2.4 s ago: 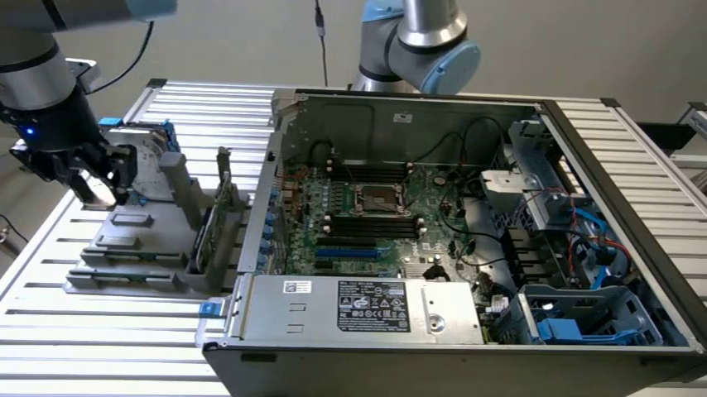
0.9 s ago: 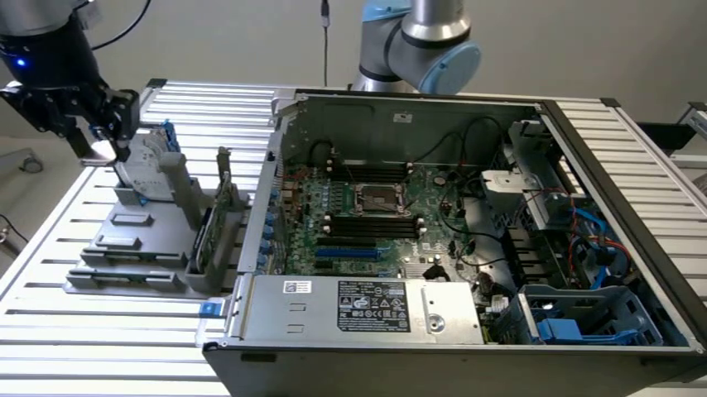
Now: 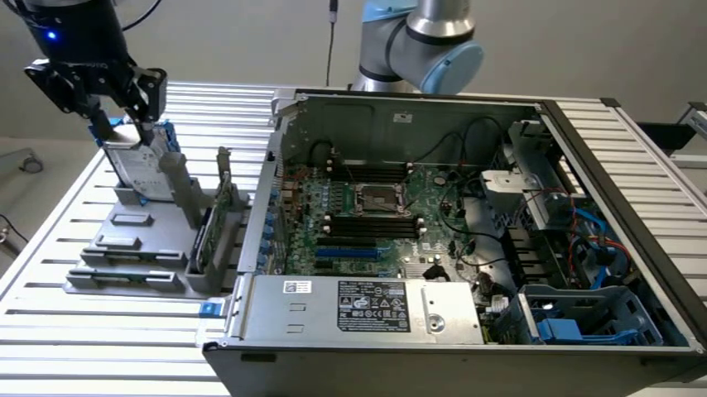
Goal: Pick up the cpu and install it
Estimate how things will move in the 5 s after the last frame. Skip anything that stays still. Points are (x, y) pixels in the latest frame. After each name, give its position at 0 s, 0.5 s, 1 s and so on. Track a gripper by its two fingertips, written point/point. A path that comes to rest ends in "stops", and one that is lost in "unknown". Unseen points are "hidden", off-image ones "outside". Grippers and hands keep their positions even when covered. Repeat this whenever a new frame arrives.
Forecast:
square silver CPU: (124, 137) (141, 133) (158, 131) (175, 128) (193, 126) (211, 124) (228, 121) (245, 120) (262, 119) (279, 119) (298, 120)
gripper: (149, 144)/(113, 141) (166, 140)/(130, 137) (183, 137)/(147, 134) (199, 134)/(163, 131) (216, 132)/(180, 129) (233, 129)/(197, 126) (250, 128)/(214, 125) (268, 127)/(232, 124) (285, 127)/(250, 124) (304, 126)/(268, 123) (321, 125)/(287, 121)

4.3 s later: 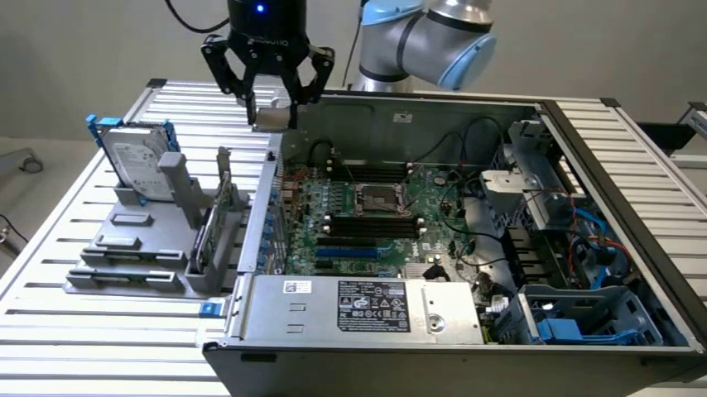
square silver CPU: (272, 119) (291, 120) (310, 120) (329, 121) (348, 121) (364, 127) (377, 133) (388, 139) (388, 146) (387, 152) (386, 156)
gripper: (296, 127)/(261, 123) (314, 125)/(279, 122) (332, 125)/(298, 122) (349, 125)/(316, 122) (365, 127)/(333, 124) (380, 132)/(349, 130) (395, 138)/(365, 135) (403, 145)/(373, 143) (403, 153)/(373, 150) (402, 157)/(372, 155) (401, 161)/(371, 158)

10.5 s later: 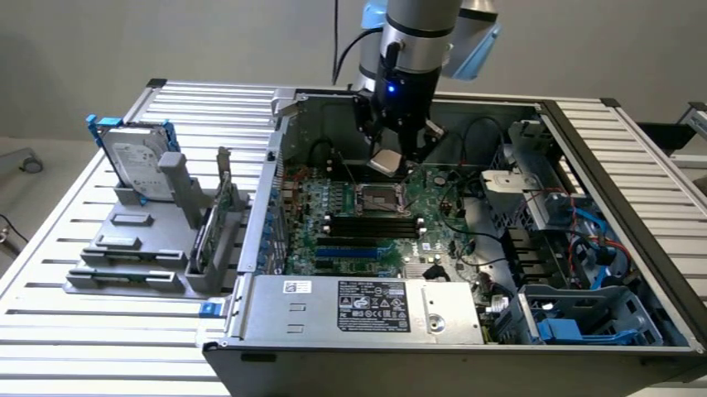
square silver CPU: (386, 162) (386, 167) (386, 170) (386, 174) (386, 177) (386, 180) (385, 182) stops
gripper: (400, 171)/(376, 158) (399, 175)/(377, 161) (399, 179)/(378, 163) (398, 183)/(379, 166) (397, 188)/(381, 170) (396, 191)/(382, 173) (396, 194)/(383, 174) (395, 195)/(384, 176) (393, 197)/(385, 176) stops

